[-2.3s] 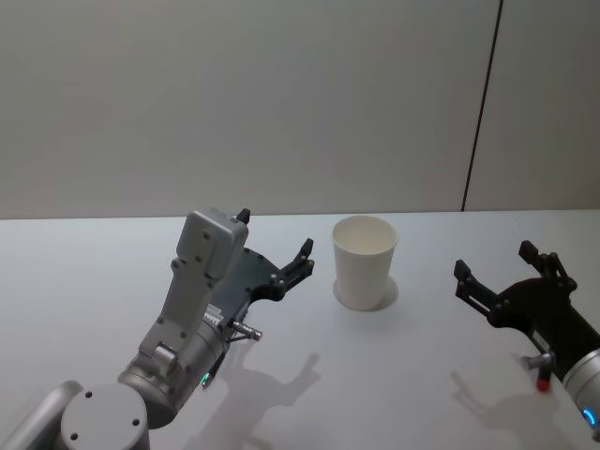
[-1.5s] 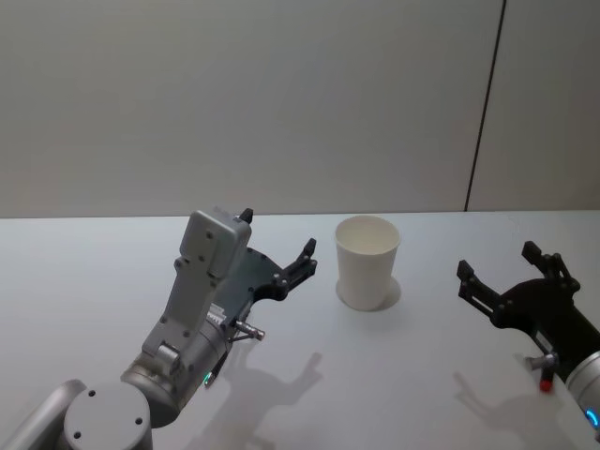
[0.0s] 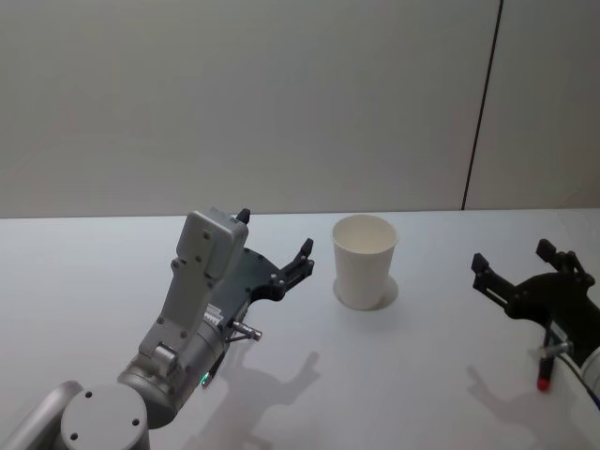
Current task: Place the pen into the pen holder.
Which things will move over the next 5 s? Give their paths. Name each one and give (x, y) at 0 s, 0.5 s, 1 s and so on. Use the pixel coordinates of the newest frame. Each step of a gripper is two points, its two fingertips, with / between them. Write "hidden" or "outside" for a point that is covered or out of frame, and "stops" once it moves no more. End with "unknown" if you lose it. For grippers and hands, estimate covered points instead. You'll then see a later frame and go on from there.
robot's right gripper: (477, 262)/(540, 246) (494, 258)/(557, 247) (503, 255)/(566, 249) (510, 262)/(573, 261) (513, 274)/(575, 274) (521, 285)/(583, 287) (538, 286)/outside (533, 284)/(594, 290) (517, 291)/(576, 296) (514, 304)/(573, 308) (518, 311)/(576, 315)

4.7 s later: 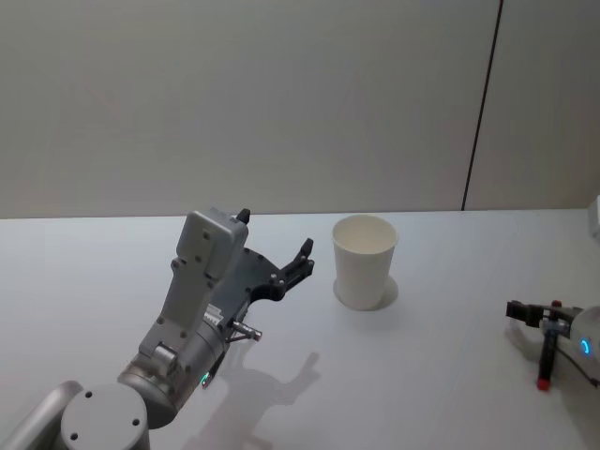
black marker with red ends: (550, 345) (550, 345) (550, 345) (552, 344) (549, 336) (540, 305) (529, 267) (505, 232) (472, 204) (449, 188) (427, 179)
robot's right gripper: (516, 308)/(575, 312) (517, 310)/(575, 314) (524, 311)/(559, 313) (536, 318)/(547, 319) (535, 313)/(546, 313) (531, 278)/(542, 278) (515, 237)/(526, 235) (489, 203)/(500, 199) (456, 174)/(467, 169) (427, 156)/(438, 151) (406, 150)/(417, 144)

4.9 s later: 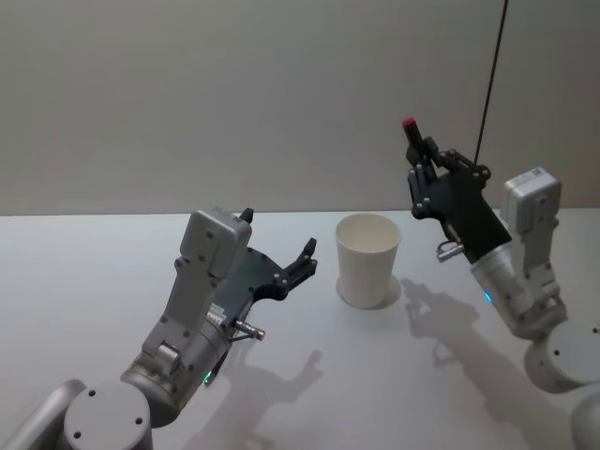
black marker with red ends: (431, 179) (409, 178) (387, 177) (371, 186) (364, 210) (357, 233) (354, 247) stops
robot's right gripper: (410, 151)/(421, 145) (387, 145)/(398, 140) (364, 145)/(374, 140) (357, 147)/(367, 142) (355, 154)/(365, 149) (354, 159)/(365, 153) (344, 166)/(377, 148) (341, 172)/(393, 145) (353, 168)/(403, 145) (382, 179)/(433, 158) (420, 202)/(474, 183)

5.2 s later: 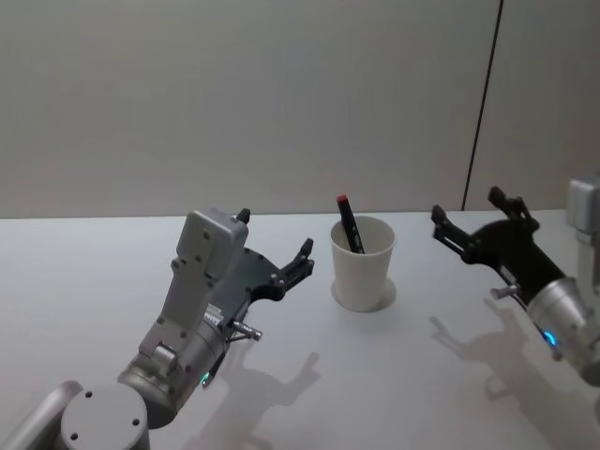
robot's left gripper: (246, 216)/(306, 246) (246, 216)/(306, 246) (246, 216)/(306, 246) (246, 216)/(306, 246) (241, 222)/(300, 252) (232, 245)/(289, 275) (225, 274)/(278, 307) (218, 292)/(269, 326) (203, 307)/(254, 338) (192, 318)/(244, 344) (189, 325)/(242, 346)
robot's right gripper: (435, 212)/(491, 193) (472, 239)/(530, 221) (493, 254)/(552, 236) (500, 259)/(559, 241) stops

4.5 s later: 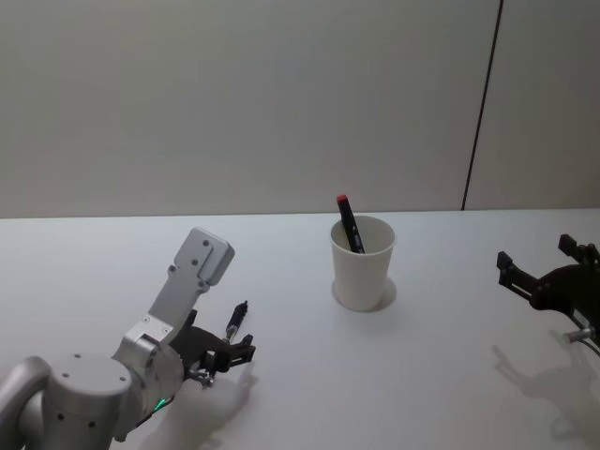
clear pen with black grip: (226, 344) (226, 344) (226, 344) (226, 344) (226, 344) (226, 344) (223, 344) (221, 342) (215, 328) (215, 303) (225, 267)
robot's left gripper: (192, 318)/(245, 344) (189, 324)/(242, 346) (188, 328)/(241, 346) (187, 331)/(240, 347) (192, 337)/(239, 351) (206, 347)/(228, 354) (211, 354)/(221, 357) (209, 352)/(217, 355) (204, 338)/(212, 340) (201, 315)/(210, 318) (208, 278)/(216, 282)

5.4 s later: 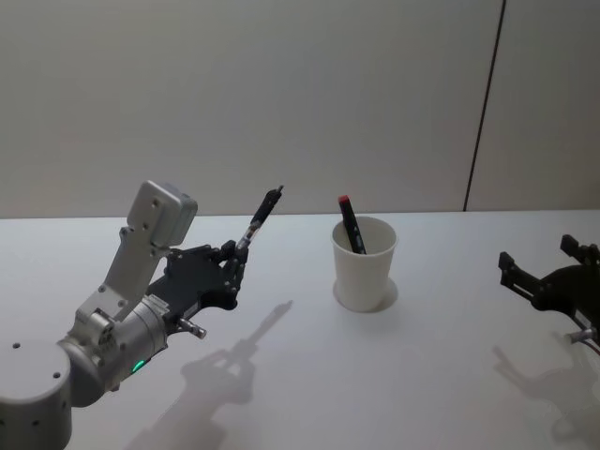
clear pen with black grip: (246, 240) (284, 230) (323, 227) (350, 226) (369, 225) (385, 232) (399, 243) (404, 249) stops
robot's left gripper: (229, 251)/(238, 256) (267, 240)/(275, 246) (308, 235)/(316, 242) (338, 233)/(346, 240) (352, 231)/(360, 238) (368, 235)/(376, 243) (382, 248)/(390, 256) (388, 253)/(396, 261) stops
robot's right gripper: (502, 261)/(562, 242) (502, 261)/(562, 242) (502, 261)/(562, 242) (502, 261)/(562, 242) (502, 261)/(562, 242) (502, 261)/(562, 242) (502, 261)/(562, 242) (502, 261)/(562, 242) (502, 260)/(562, 242) (497, 258)/(554, 241) (495, 257)/(546, 244)

